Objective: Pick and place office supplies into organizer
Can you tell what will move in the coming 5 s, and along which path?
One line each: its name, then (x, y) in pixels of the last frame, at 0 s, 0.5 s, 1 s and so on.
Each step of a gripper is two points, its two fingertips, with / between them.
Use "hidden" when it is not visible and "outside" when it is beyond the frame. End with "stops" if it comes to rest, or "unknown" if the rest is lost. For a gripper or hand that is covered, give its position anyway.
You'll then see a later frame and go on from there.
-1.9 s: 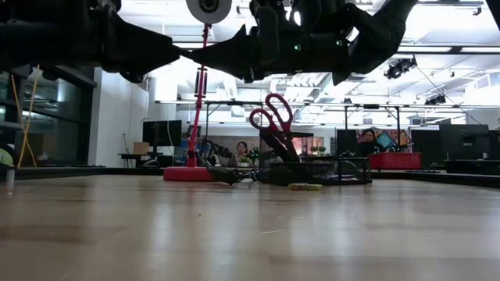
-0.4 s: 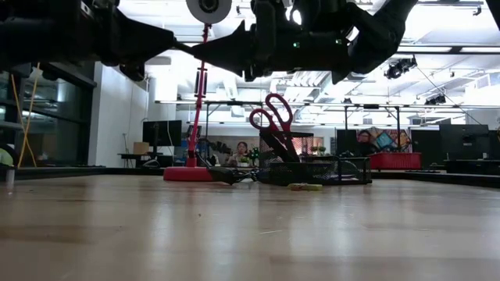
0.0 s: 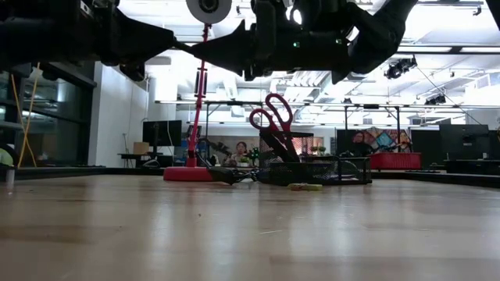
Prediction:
black pen: (188, 50) (188, 52) (187, 59) (165, 180) (143, 184) (143, 184) (143, 184) (143, 184) (143, 184) (139, 183) (137, 182)
robot's left gripper: (176, 41)/(174, 38) (176, 40)/(174, 37) (176, 40)/(174, 37) (175, 39)/(174, 38) (178, 66)/(176, 60) (177, 77)/(177, 72) (177, 77)/(177, 72) (177, 78)/(177, 72) (177, 79)/(177, 74) (177, 79)/(176, 75) (175, 88)/(176, 84)
robot's right gripper: (192, 48)/(193, 50) (192, 54)/(195, 60) (193, 68)/(198, 75) (206, 90)/(212, 94) (194, 108)/(202, 115) (133, 153)/(148, 153) (142, 161)/(158, 161) (153, 178)/(172, 178) (156, 191)/(172, 191) (164, 192)/(166, 192) (156, 185)/(158, 185)

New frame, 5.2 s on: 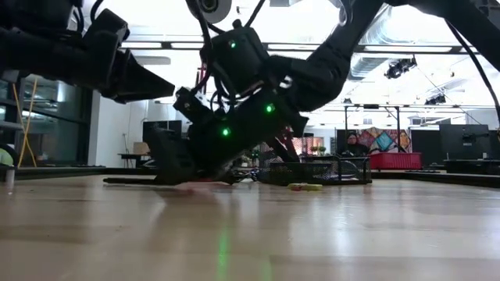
black pen: (136, 182) (144, 174) (142, 160) (136, 98) (129, 46) hidden hidden hidden hidden hidden hidden
robot's left gripper: (174, 92)/(175, 89) (168, 104)/(171, 104) (175, 76)/(171, 78) outside outside outside outside outside outside outside outside
robot's right gripper: (159, 181)/(160, 181) (168, 181)/(169, 181) (174, 162)/(176, 161) (172, 103)/(174, 103) (171, 15)/(172, 16) outside outside outside outside outside outside

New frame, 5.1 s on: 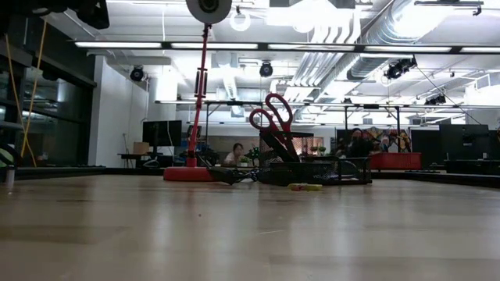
black pen: hidden hidden hidden (211, 44) (257, 63) (279, 90) (287, 112) (290, 134) (290, 148) stops
robot's left gripper: outside outside outside (182, 36)/(182, 34) (239, 50)/(240, 49) (268, 68)/(269, 67) (279, 98)/(281, 98) (281, 99)/(284, 98) (284, 89)/(290, 85) (296, 35)/(298, 23) outside
robot's right gripper: outside outside outside outside outside outside outside outside (407, 21)/(385, 35) (380, 66)/(368, 78) (328, 125)/(330, 130)

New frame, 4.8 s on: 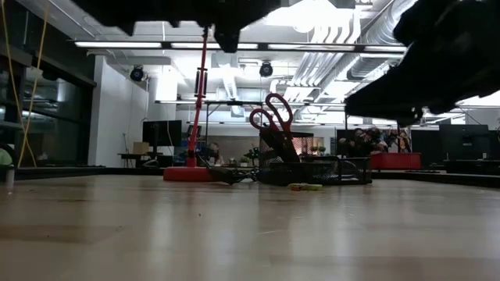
yellow eraser: (305, 187) (305, 187) (305, 187) (305, 187) (305, 187) (305, 187) (305, 187) (304, 187) (299, 187) (295, 188) (287, 185)
small red binder clip: (300, 188) (300, 188) (300, 188) (300, 188) (300, 188) (300, 188) (300, 188) (299, 188) (295, 189) (290, 190) (283, 192)
robot's left gripper: (281, 5)/outside outside outside (178, 10)/outside (180, 26)/(169, 11) stops
robot's right gripper: (347, 102)/(344, 108) (315, 149)/(320, 152) (300, 173)/(309, 167) (307, 186)/(318, 179) (303, 187)/(313, 182) (301, 186)/(311, 181) (301, 186)/(311, 181) (305, 191)/(316, 186) (303, 198)/(309, 195) (303, 194)/(305, 193) (296, 187)/(297, 186)

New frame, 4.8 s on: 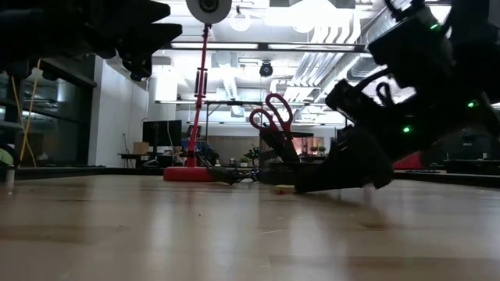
yellow eraser: (291, 189) (279, 176) (269, 163) (264, 182) (263, 187) (263, 187) (263, 187) hidden hidden hidden (261, 182)
robot's right gripper: (298, 190)/(299, 189) (289, 175)/(290, 174) (282, 159)/(283, 159) (282, 121)/(283, 121) (273, 123)/(277, 128) (245, 141)/(265, 145) (248, 162)/(270, 164) (247, 177)/(269, 178) (249, 192)/(268, 190) (253, 194)/(256, 193) (245, 185)/(247, 184)

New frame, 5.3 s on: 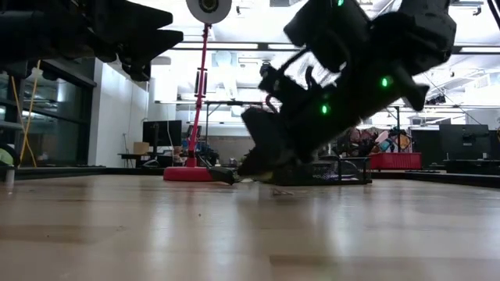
yellow eraser: (258, 175) (279, 159) (301, 144) (301, 151) (296, 164) (296, 170) stops
robot's left gripper: (182, 35)/(172, 20) (182, 35)/(172, 20) (182, 34)/(172, 20) (182, 34)/(172, 20) (182, 35)/(172, 20) (182, 36)/(172, 22) (182, 34)/(172, 20) (182, 27)/(174, 12) (196, 32)/(195, 21) (204, 65)/(208, 61) (202, 74)/(207, 69)
robot's right gripper: (242, 174)/(244, 174) (274, 140)/(276, 140) (292, 143)/(294, 143) (293, 153)/(295, 153) (291, 151)/(299, 151) (292, 151)/(303, 151) (292, 142)/(297, 144) (327, 142)/(324, 143) (301, 139)/(301, 140) (294, 147)/(295, 151) (293, 148)/(295, 152)

